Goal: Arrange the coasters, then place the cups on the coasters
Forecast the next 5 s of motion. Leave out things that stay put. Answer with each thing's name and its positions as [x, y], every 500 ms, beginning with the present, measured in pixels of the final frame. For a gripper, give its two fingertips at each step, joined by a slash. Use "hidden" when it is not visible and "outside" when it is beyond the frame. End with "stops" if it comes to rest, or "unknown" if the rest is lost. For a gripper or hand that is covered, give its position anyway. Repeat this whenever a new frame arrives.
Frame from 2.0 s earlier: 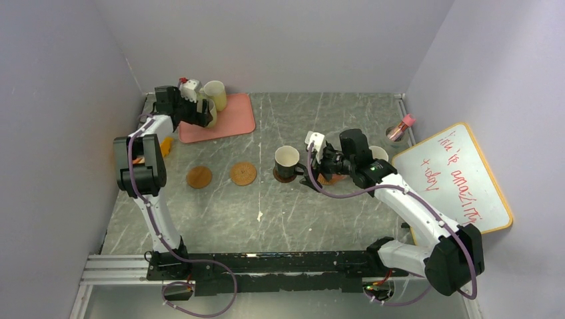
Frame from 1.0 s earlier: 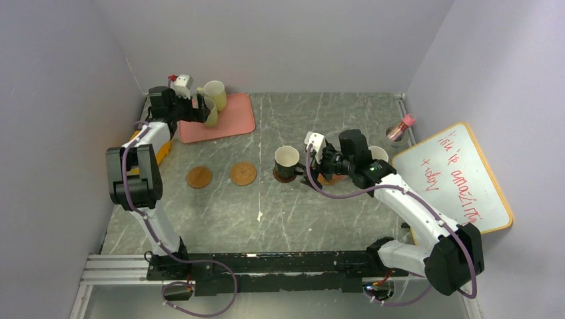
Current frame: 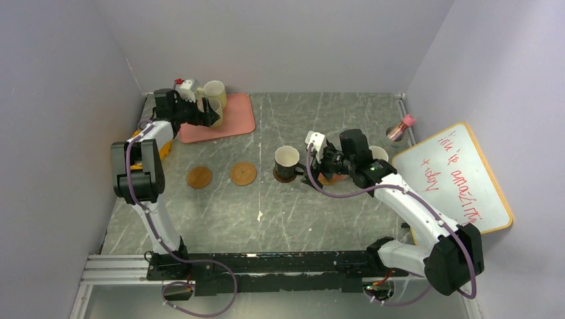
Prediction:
robot's left gripper: [203, 113]/[220, 116] [198, 104]/[215, 109] [190, 92]/[206, 96] [196, 103]/[210, 104] [198, 103]/[211, 105] [200, 111]/[212, 113] [191, 107]/[207, 110] [187, 105]/[204, 112] [191, 109]/[206, 117] [200, 115]/[213, 122] [204, 118]/[212, 122]

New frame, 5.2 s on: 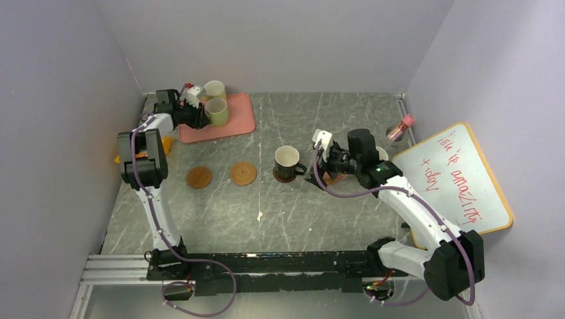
light green mug: [215, 112] [215, 115] [213, 118] [210, 121] [217, 123] [224, 130] [233, 146] [236, 154] [238, 161] stops
robot's left gripper: [208, 120]/[212, 122] [211, 124]/[212, 125] [208, 127]/[210, 128] [203, 131]/[205, 131] [211, 133]/[213, 134] [217, 139]/[219, 140] [225, 156]/[226, 157] [227, 166]/[228, 168] [229, 172]/[230, 175] stops

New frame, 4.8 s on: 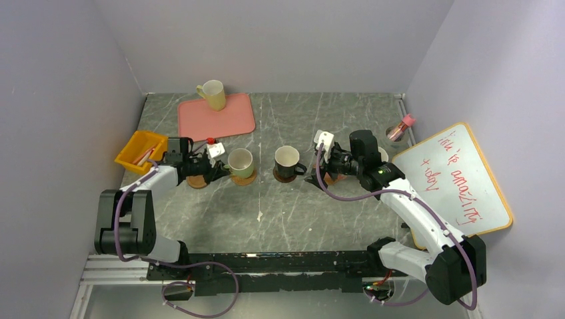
robot's left gripper: [230, 170]/[231, 172] [229, 171]/[230, 173] [229, 171]/[230, 173] [229, 171]/[230, 174] [229, 171]/[230, 174] [229, 171]/[231, 174] [229, 170]/[231, 175] [229, 169]/[232, 175] [229, 168]/[232, 177] [228, 165]/[233, 179] [225, 158]/[233, 177]

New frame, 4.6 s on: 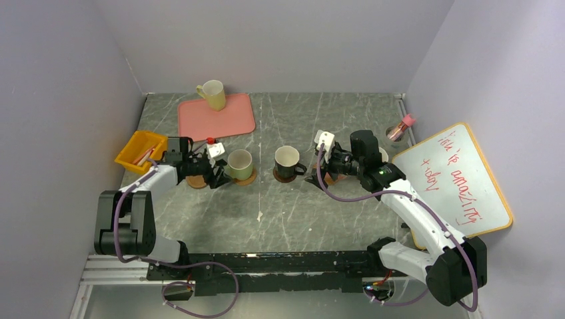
robot's left gripper: [227, 164]/[233, 179] [225, 155]/[233, 176] [221, 150]/[232, 172] [210, 139]/[226, 156] [202, 119]/[222, 133] [194, 98]/[213, 109] [192, 86]/[210, 94] [196, 88]/[211, 88] [195, 80]/[208, 79] [199, 84]/[211, 83] [200, 94]/[209, 92]

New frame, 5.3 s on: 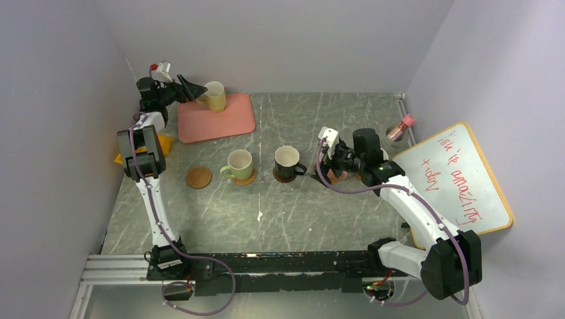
robot's left gripper: [198, 90]/[207, 89] [196, 93]/[208, 94] [197, 94]/[210, 96] [199, 95]/[212, 99] [197, 97]/[212, 102] [201, 86]/[214, 93] [202, 90]/[216, 98] [205, 95]/[216, 102] [205, 98]/[214, 103] [208, 101]/[212, 103] [209, 101]/[211, 102]

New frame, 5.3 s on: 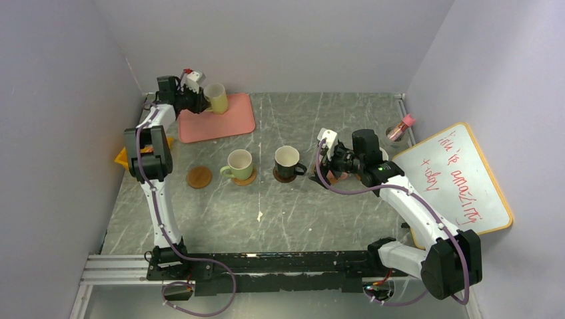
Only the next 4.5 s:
pale yellow mug: [215, 98] [213, 100] [200, 110] [201, 135] [196, 152] [198, 162] [194, 164] stops
robot's left gripper: [209, 103]/[211, 104] [206, 105]/[208, 106] [193, 115]/[195, 117] [192, 141]/[195, 143] [187, 158]/[190, 159] [189, 168]/[191, 170] [184, 170]/[186, 172] stops

